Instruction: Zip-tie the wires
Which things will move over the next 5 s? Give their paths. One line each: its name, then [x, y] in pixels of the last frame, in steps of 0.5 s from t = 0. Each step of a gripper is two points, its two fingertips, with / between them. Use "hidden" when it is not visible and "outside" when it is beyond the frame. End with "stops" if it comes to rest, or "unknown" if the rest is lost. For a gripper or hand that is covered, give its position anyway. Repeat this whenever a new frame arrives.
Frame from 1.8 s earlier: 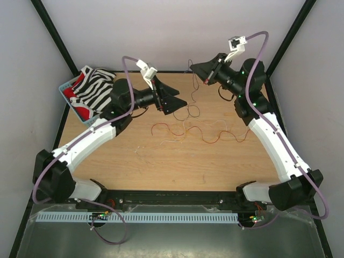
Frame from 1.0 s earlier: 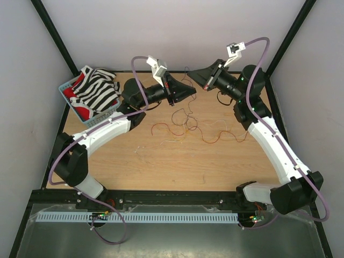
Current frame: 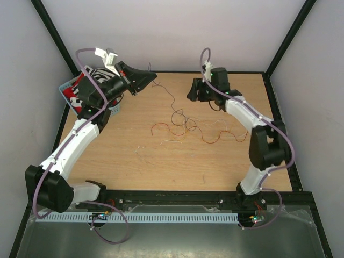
dark wire: [176, 110] [177, 109] [177, 109] [171, 79] [183, 82] [194, 107] [202, 123] [211, 140] [213, 144] [214, 144] [216, 144]
robot's left gripper: [155, 73]/[155, 73] [155, 75]/[156, 75] [154, 76]/[154, 76] [137, 76]/[138, 76] [116, 85]/[116, 85] [115, 96]/[115, 96] [136, 107]/[136, 107] [150, 122]/[151, 122] [151, 128]/[152, 128] [147, 130]/[151, 128] [126, 92]/[140, 91]
robot's right gripper: [187, 96]/[197, 96] [178, 110]/[186, 109] [181, 112]/[181, 112] [188, 74]/[188, 74] [248, 73]/[248, 73] [296, 106]/[296, 106] [303, 117]/[303, 117] [300, 121]/[300, 121] [290, 122]/[290, 122] [279, 121]/[288, 125] [256, 99]/[272, 107]

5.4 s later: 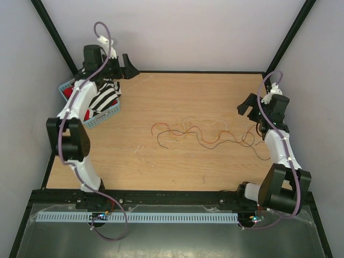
white zip tie: [139, 83] [139, 83] [139, 83] [139, 83] [139, 83] [141, 84] [154, 86] [172, 93] [188, 98] [191, 103] [193, 101]
robot's left gripper: [125, 71]/[139, 72] [127, 79]/[139, 81] [124, 86]/[136, 88] [126, 89]/[133, 90] [128, 90]/[129, 91] [130, 92]/[130, 92] [141, 85]/[141, 85] [163, 102]/[163, 102] [176, 109]/[176, 109] [181, 113]/[181, 113] [183, 116]/[184, 116]
robot's right gripper: [238, 107]/[253, 112] [235, 107]/[249, 112] [235, 107]/[249, 112] [236, 107]/[250, 111] [237, 106]/[252, 111] [235, 105]/[250, 109] [219, 102]/[230, 106] [197, 100]/[205, 102] [188, 101]/[195, 103] [188, 101]/[190, 101] [189, 102]/[189, 102]

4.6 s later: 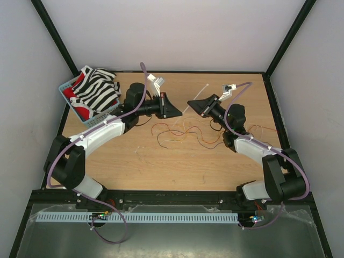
white zip tie: [191, 105] [193, 101] [191, 103] [189, 106] [188, 108] [188, 108] [188, 108] [186, 108] [181, 104] [175, 96] [171, 91]
robot's left gripper: [182, 114]/[182, 114] [180, 116]/[183, 116] [165, 103]/[171, 105] [168, 96]/[175, 99] [179, 94]/[186, 98] [185, 94]/[191, 97] [188, 94]/[189, 94] [188, 94]/[189, 94] [180, 91]/[180, 91] [176, 82]/[177, 82] [171, 77]/[171, 77]
robot's right gripper: [188, 101]/[189, 101] [190, 102]/[190, 102] [189, 105]/[189, 105] [188, 109]/[188, 109] [187, 109]/[187, 109] [186, 110]/[186, 110] [186, 110]/[186, 110] [186, 110]/[187, 110] [186, 116]/[196, 111] [196, 119]/[210, 115] [172, 146]/[185, 139]

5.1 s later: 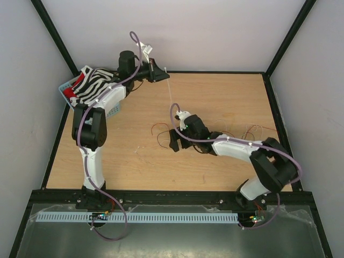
dark wire: [217, 144] [217, 144] [217, 144] [217, 144] [217, 144] [212, 145] [207, 146] stops
red wire: [212, 135] [212, 135] [212, 135] [211, 136] [210, 137] [204, 139] [198, 142] stops
white wire: [213, 127] [213, 127] [213, 127] [212, 128] [211, 129] [206, 131] [199, 134] stops
yellow wire: [201, 132] [201, 132] [201, 132] [201, 134] [199, 135] [194, 138] [187, 142] stops
white zip tie: [169, 90] [164, 91] [163, 92] [161, 91] [154, 91] [150, 90] [151, 90] [155, 87] [165, 84] [171, 85] [172, 89]
robot's left gripper: [169, 76]/[169, 76] [163, 78]/[163, 78] [162, 77]/[163, 77] [160, 78]/[160, 78] [154, 78]/[155, 78] [148, 76]/[148, 76] [147, 77]/[147, 77] [151, 72]/[151, 72] [167, 69]/[167, 69] [173, 75]/[173, 75] [174, 82]/[174, 82]
robot's right gripper: [170, 145]/[183, 139] [164, 140]/[177, 133] [163, 138]/[175, 132] [159, 144]/[169, 137] [162, 143]/[164, 142] [149, 146]/[149, 146] [138, 152]/[141, 149] [138, 143]/[150, 132] [182, 134]/[197, 127] [202, 136]/[219, 132] [202, 137]/[219, 133]

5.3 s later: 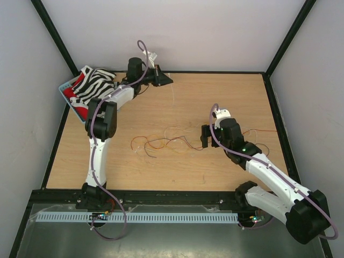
yellow wire: [189, 143] [189, 143] [189, 143] [189, 143] [189, 143] [189, 143] [189, 143] [189, 142] [190, 139] [192, 136] [192, 135]
white zip tie: [173, 92] [178, 97] [177, 99] [171, 106] [171, 113] [173, 122] [173, 123] [173, 124] stops
robot's left gripper: [173, 81]/[173, 81] [177, 82]/[177, 82] [174, 84]/[174, 84] [169, 91]/[169, 91] [172, 102]/[172, 102] [174, 111]/[174, 111] [174, 113]/[174, 113] [175, 114]/[175, 114] [174, 116]/[174, 116] stops
robot's right gripper: [202, 137]/[218, 133] [200, 138]/[217, 134] [200, 139]/[216, 135] [200, 139]/[216, 135] [201, 140]/[217, 136] [192, 148]/[206, 143] [183, 167]/[195, 162] [174, 156]/[186, 152] [165, 144]/[178, 139] [160, 136]/[173, 131] [161, 139]/[174, 134]

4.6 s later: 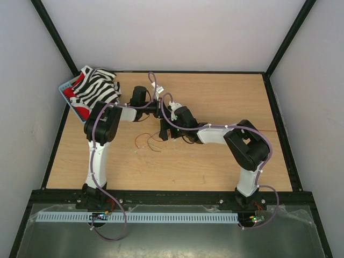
robot's right gripper: [160, 136]/[173, 131] [163, 139]/[175, 133] [175, 147]/[183, 141] [180, 144]/[191, 135] [171, 156]/[180, 147] [163, 160]/[172, 152] [149, 152]/[157, 143] [145, 145]/[154, 135] [156, 150]/[165, 138] [179, 147]/[189, 133] [180, 145]/[188, 130]

